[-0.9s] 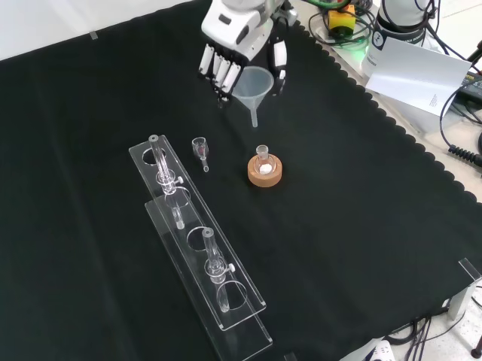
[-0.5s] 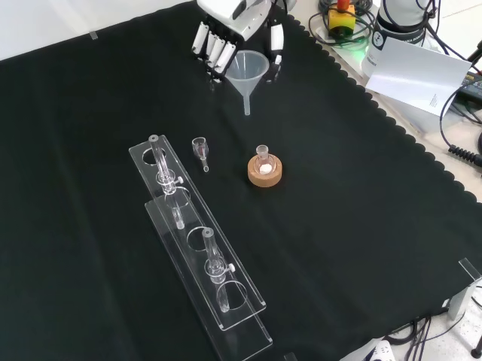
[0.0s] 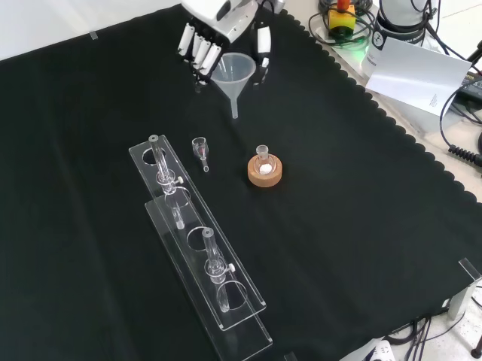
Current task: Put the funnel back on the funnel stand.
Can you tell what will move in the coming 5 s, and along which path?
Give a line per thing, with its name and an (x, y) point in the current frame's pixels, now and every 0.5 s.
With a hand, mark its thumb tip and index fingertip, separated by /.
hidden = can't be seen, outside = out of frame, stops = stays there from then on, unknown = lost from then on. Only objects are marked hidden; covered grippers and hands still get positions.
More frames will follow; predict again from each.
translucent plastic funnel: (233, 77) (191, 80) (162, 83) (143, 93) (145, 107) (146, 114) (143, 120) (144, 123) (145, 126) (146, 131) (147, 143)
five-fingered robot hand: (257, 82)/(202, 88) (216, 86)/(157, 89) (189, 89)/(127, 93) (171, 99)/(109, 104) (173, 113)/(112, 120) (174, 119)/(113, 128) (170, 126)/(111, 135) (171, 128)/(112, 137) (172, 131)/(113, 141) (174, 135)/(113, 147) (177, 134)/(112, 147)

